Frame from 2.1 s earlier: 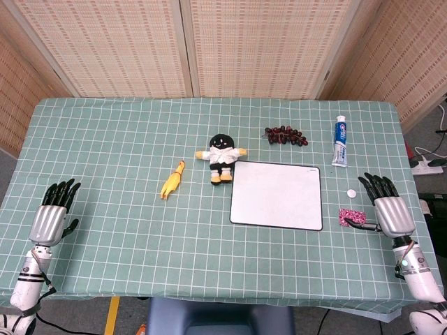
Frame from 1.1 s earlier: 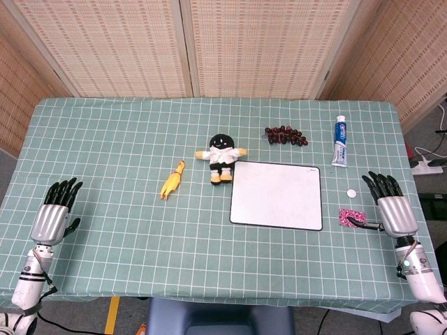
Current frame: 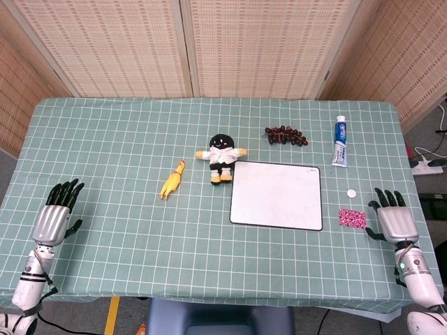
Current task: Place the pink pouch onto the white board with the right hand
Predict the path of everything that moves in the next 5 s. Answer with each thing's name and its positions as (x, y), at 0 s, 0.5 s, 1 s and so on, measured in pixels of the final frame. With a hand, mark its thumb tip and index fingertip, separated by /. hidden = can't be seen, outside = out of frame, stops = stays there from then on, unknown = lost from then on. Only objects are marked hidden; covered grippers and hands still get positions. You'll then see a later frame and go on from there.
pink patterned pouch: (352, 218) (352, 218) (352, 218) (352, 218) (352, 218) (352, 218) (352, 218) (349, 216) (337, 209) (302, 193) (284, 194)
right robot hand: (366, 228)/(369, 204) (362, 230)/(360, 204) (360, 230)/(357, 204) (358, 229)/(356, 207) (356, 229)/(356, 208) (356, 229)/(355, 209) (357, 229)/(355, 210) (354, 227)/(353, 208) (343, 219)/(341, 200) (309, 202)/(305, 183) (291, 203)/(287, 184)

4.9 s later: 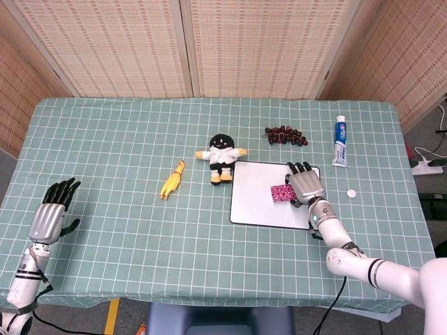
small white disc: (351, 193) (351, 193) (351, 193) (351, 193) (351, 193) (351, 193) (351, 193) (351, 193) (351, 193) (333, 192) (303, 192)
right robot hand: (291, 201)/(287, 184) (299, 204)/(294, 181) (322, 201)/(318, 176) (355, 202)/(354, 182) (358, 200)/(358, 183) (353, 200)/(354, 184) (349, 199)/(350, 186) (350, 199)/(351, 187) (349, 199)/(351, 188) (332, 198)/(332, 186) (303, 198)/(301, 187)

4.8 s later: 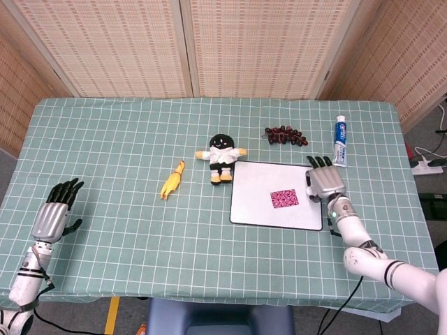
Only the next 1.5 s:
small white disc: (310, 191) (292, 195) (289, 198) (289, 198)
right robot hand: (310, 197)/(309, 185) (293, 201)/(290, 190) (290, 204)/(287, 192) (298, 204)/(292, 179)

